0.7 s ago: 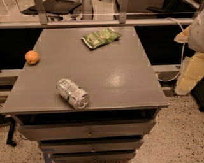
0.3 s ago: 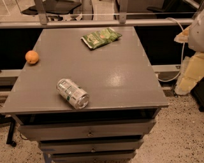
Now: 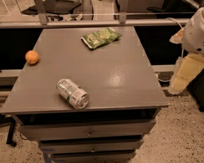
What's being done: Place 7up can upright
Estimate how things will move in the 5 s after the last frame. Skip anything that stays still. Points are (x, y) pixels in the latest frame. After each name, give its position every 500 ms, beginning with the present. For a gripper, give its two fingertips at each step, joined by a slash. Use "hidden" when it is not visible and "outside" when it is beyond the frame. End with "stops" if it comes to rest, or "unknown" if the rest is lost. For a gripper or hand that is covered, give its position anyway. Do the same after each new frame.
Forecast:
silver and green 7up can: (73, 94) (73, 94) (73, 94) (73, 94) (73, 94) (73, 94) (73, 94) (73, 94) (73, 93) (75, 92) (77, 83)
robot gripper with yellow fingers: (173, 92)/(171, 40) (143, 90)/(150, 44) (113, 86)/(127, 46) (87, 85)/(107, 47) (68, 88)/(96, 53) (57, 92)/(92, 61) (51, 98)/(89, 69) (48, 103)/(88, 75) (56, 102)/(84, 80) (64, 97)/(81, 83) (65, 86)/(80, 74)

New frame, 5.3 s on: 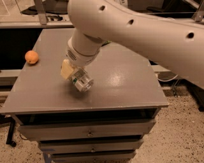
silver and green 7up can: (78, 76) (77, 64) (76, 56) (82, 54) (83, 53) (81, 53) (75, 54) (71, 58) (68, 64) (67, 68) (68, 70)
robot gripper with yellow fingers: (65, 78)/(80, 67) (65, 62)/(78, 53) (64, 53)/(76, 44) (72, 50)/(82, 43) (73, 50)/(83, 42) (71, 51)/(82, 41) (65, 53)/(76, 42) (61, 58)/(73, 46) (58, 65)/(69, 52) (58, 69)/(69, 56) (58, 71)/(70, 58)

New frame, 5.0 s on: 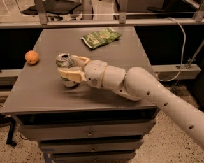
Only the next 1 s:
robot gripper with yellow fingers: (58, 71)/(70, 58) (61, 76)/(77, 57) (67, 89)/(92, 55)

